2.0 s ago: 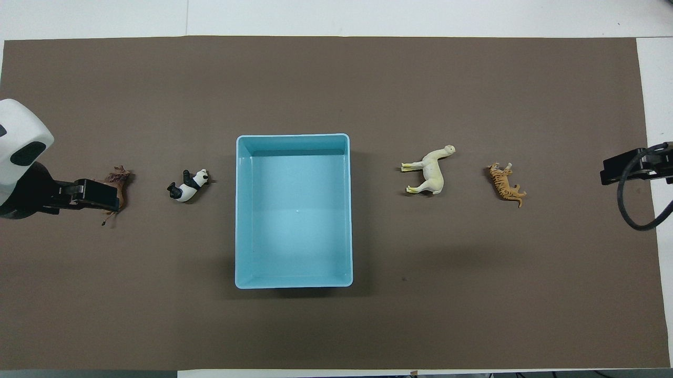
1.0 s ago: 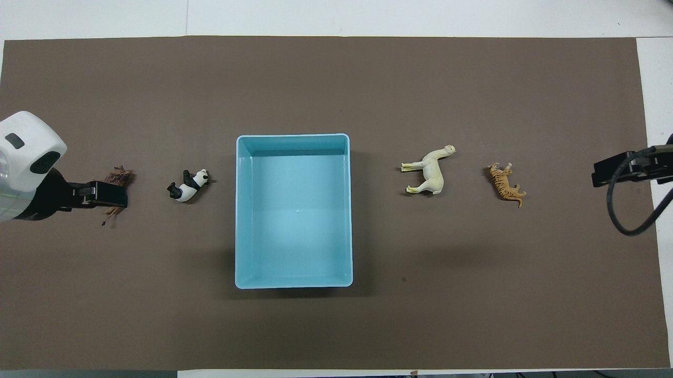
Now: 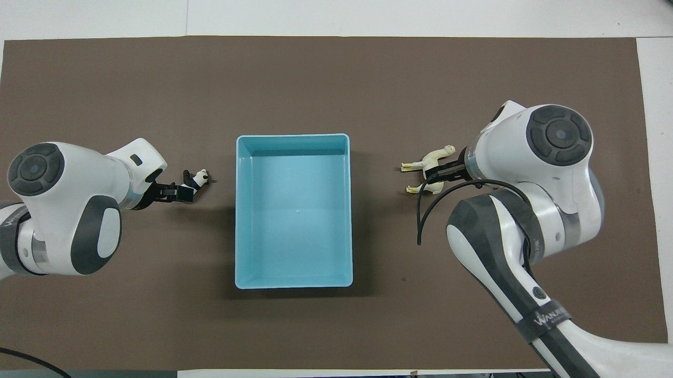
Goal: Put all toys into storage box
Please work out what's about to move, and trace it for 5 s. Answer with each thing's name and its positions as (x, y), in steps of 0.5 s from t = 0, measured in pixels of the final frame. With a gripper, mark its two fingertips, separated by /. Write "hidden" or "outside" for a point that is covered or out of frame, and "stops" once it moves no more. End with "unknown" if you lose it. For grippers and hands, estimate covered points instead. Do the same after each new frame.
cream horse toy: (430, 171) (430, 171) (430, 171) (430, 171) (429, 172) (434, 164) (463, 146) hidden hidden hidden hidden
robot's left gripper: (186, 195)/(147, 194) (187, 192)/(149, 184) (187, 190)/(150, 177) (201, 196)/(167, 183) (194, 197)/(177, 190) (183, 184)/(170, 181) (232, 183)/(224, 184) (280, 204)/(252, 210) (214, 176)/(169, 187) (141, 160)/(99, 172) (121, 170)/(82, 183)
robot's right gripper: (477, 167)/(436, 176) (456, 165)/(419, 173) (445, 170)/(409, 177) (443, 173)/(410, 180) (434, 176)/(419, 179) (438, 171)/(422, 174) (478, 148)/(459, 151) (496, 145)/(476, 148) (434, 158)/(413, 160) (321, 213)/(301, 215) (314, 224)/(287, 226)

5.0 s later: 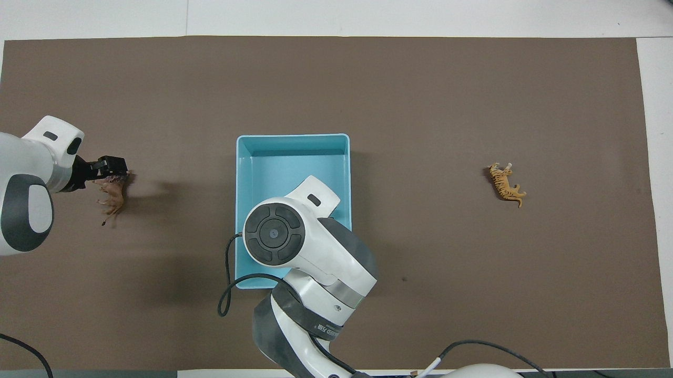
brown lion toy: (117, 191) (117, 191) (117, 191) (117, 191) (110, 185) (114, 168) hidden hidden (312, 176) stops
orange tiger toy: (506, 184) (506, 184) hidden (506, 184) (506, 184) (506, 184) (506, 184) (506, 184) (506, 184) (508, 182) (506, 159)
robot's left gripper: (121, 169)/(82, 182) (116, 191)/(78, 200) (124, 201)/(88, 209) (131, 206)/(95, 213) (120, 207)/(110, 209) (133, 174)/(129, 175) (188, 174)/(184, 176) (291, 222)/(287, 224) (293, 216)/(267, 232) (194, 185)/(147, 203) (124, 178)/(71, 184)
robot's right gripper: (313, 224)/(288, 226) (352, 193)/(308, 190) (477, 125)/(428, 119) (570, 150)/(514, 145) (617, 164)/(559, 159) (618, 170)/(565, 168) (542, 192)/(502, 195) (527, 184)/(491, 194) (521, 181)/(488, 192) (510, 182)/(493, 188) (509, 169)/(494, 174)

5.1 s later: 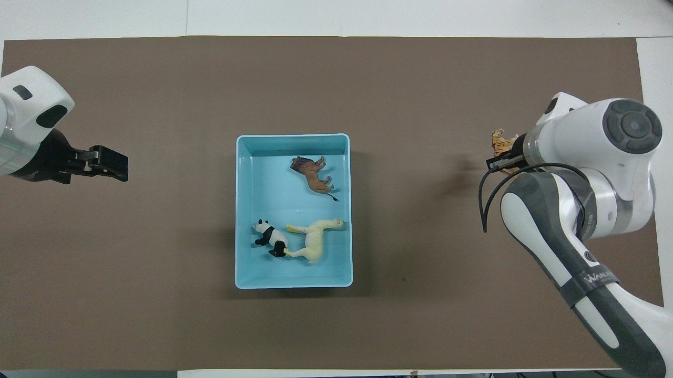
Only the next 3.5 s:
orange tiger toy: (506, 153) (384, 152) hidden (282, 207) stops
robot's left gripper: (122, 175)/(69, 178) (114, 178)/(61, 179) (116, 178)/(62, 179) (113, 177)/(58, 176) (115, 176)/(58, 173) (112, 176)/(56, 174) (107, 176)/(50, 174) (106, 176)/(50, 174)
robot's right gripper: (507, 159)/(492, 164) (383, 163)/(365, 166) (312, 197)/(292, 199) (335, 195)/(289, 194) (450, 128)/(404, 127) (570, 137)/(518, 137) (631, 177)/(572, 177) (645, 165)/(584, 164)

